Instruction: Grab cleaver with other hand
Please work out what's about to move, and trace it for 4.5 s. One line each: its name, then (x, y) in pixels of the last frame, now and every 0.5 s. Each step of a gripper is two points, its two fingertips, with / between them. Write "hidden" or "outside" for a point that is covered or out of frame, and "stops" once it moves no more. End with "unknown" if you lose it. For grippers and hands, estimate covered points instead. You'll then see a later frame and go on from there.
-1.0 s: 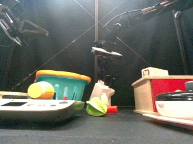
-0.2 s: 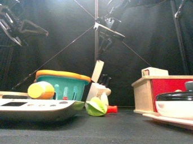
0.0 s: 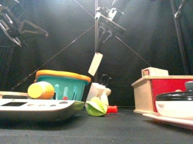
toy cleaver with black handle: (97, 61) (97, 56) (97, 52) (89, 49) (81, 45) (74, 41) (68, 38) (67, 39) (65, 39) (64, 38)
robot's left gripper: (45, 32)/(44, 30) (44, 33)/(43, 31) (44, 33)/(42, 31) (39, 27)/(34, 22) (40, 38)/(28, 27) (45, 43)/(32, 30) (52, 46)/(39, 33) (50, 44)/(44, 39) (49, 40)/(44, 36) (45, 34)/(41, 30)
robot's right gripper: (97, 43)/(102, 45) (99, 35)/(104, 38) (102, 28)/(105, 32) (109, 11)/(111, 18) (108, 17)/(109, 25) (95, 14)/(97, 22) (90, 11)/(92, 19) (88, 13)/(90, 20) (89, 15)/(91, 23) (91, 24)/(94, 33)

